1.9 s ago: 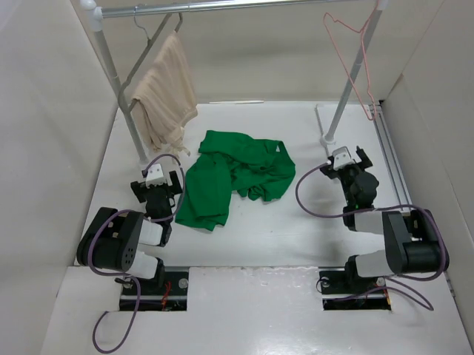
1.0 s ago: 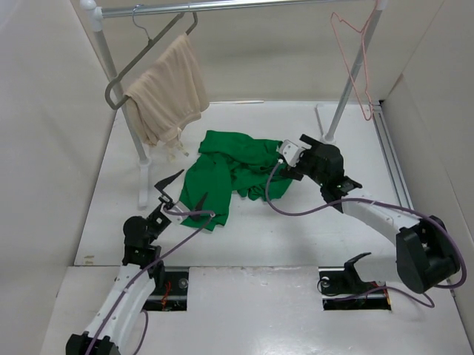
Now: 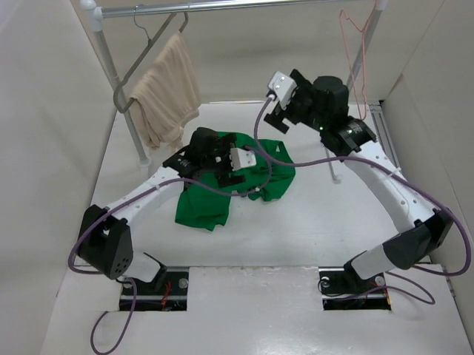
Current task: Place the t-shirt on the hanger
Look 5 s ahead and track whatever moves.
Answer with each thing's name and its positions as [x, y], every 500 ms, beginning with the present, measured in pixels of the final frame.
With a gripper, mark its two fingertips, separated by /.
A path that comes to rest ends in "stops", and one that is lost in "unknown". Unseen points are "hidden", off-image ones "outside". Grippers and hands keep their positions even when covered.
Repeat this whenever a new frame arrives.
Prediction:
pink wire hanger: [358, 53] [355, 53] [357, 50] [345, 56] [324, 51] [315, 75] [339, 122] [333, 165] [305, 163] [305, 155] [305, 158]
robot's left gripper: [233, 149]/[239, 177] [274, 141]/[280, 159] [273, 156]/[274, 159] [273, 158]/[274, 159] [270, 145]/[278, 156] [266, 145]/[276, 157] [270, 156]/[271, 157] [262, 142]/[263, 143] [259, 143]/[260, 144] [253, 142]/[254, 143] [253, 138]/[254, 139]
robot's right gripper: [270, 112]/[287, 85] [341, 48]/[377, 23] [338, 56]/[362, 41] [352, 51]/[352, 51] [337, 38]/[337, 38] [329, 74]/[329, 74] [349, 120]/[349, 120] [338, 162]/[338, 162] [309, 160]/[309, 160] [313, 153]/[313, 153] [312, 157]/[312, 157]

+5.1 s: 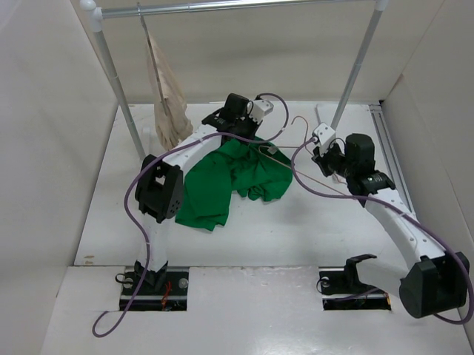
pink wire hanger: [305, 159] [293, 160] [284, 150] [282, 154] [277, 158] [272, 159] [266, 163] [261, 157] [258, 148] [261, 140] [264, 141]
robot's left gripper: [253, 138]/[254, 139] [265, 141]/[266, 142] [265, 136]/[266, 139] [242, 113]/[247, 135] [243, 138]/[241, 155] [247, 155]/[246, 157] [250, 162]/[250, 163] [249, 155]/[249, 156] [248, 149]/[249, 150] [251, 146]/[252, 147] [252, 146]/[252, 147]
robot's right gripper: [312, 157]/[312, 157] [297, 157]/[297, 157] [289, 145]/[289, 145] [287, 151]/[287, 151] [281, 157]/[281, 157] [275, 155]/[275, 155] [268, 158]/[268, 158] [267, 151]/[267, 151] [273, 155]/[291, 137] [280, 175]/[295, 166] [274, 172]/[283, 168]

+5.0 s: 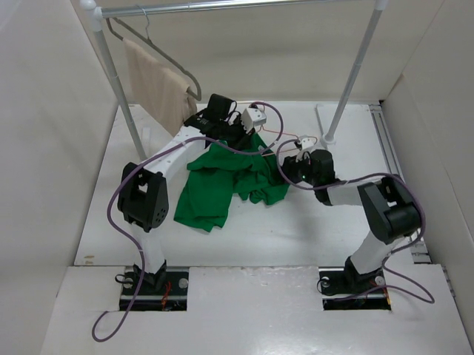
green t-shirt: [229, 177] [243, 179] [252, 181] [254, 182] [250, 187] [248, 189] [263, 184] [304, 167] [339, 103] [334, 97] [333, 98]
pink wire hanger: [264, 141] [262, 150] [259, 149] [264, 156] [267, 162] [268, 164] [286, 156] [322, 124] [362, 46] [355, 42] [356, 49]
robot's left gripper: [252, 146]/[252, 147] [244, 158]/[245, 159] [239, 149]/[239, 150] [244, 156]/[245, 157] [257, 162]/[257, 163] [256, 161]/[256, 163] [248, 150]/[248, 153] [238, 110]/[248, 134] [237, 114]/[249, 137] [235, 118]/[248, 141] [232, 130]/[245, 153]
robot's right gripper: [274, 172]/[283, 169] [316, 165]/[316, 165] [319, 159]/[319, 159] [304, 150]/[304, 150] [289, 166]/[297, 146] [274, 168]/[276, 159] [291, 155]/[291, 155] [325, 124]/[325, 124] [368, 46]/[368, 46] [356, 41]/[356, 41] [349, 74]/[382, 64]

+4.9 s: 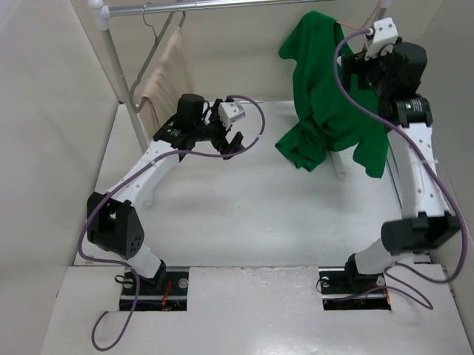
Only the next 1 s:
robot's left gripper: [233, 126]/[245, 149] [225, 179]/[237, 202] [219, 191]/[235, 211]
robot's right gripper: [342, 70]/[373, 60] [350, 151]/[383, 142] [327, 207]/[353, 204]

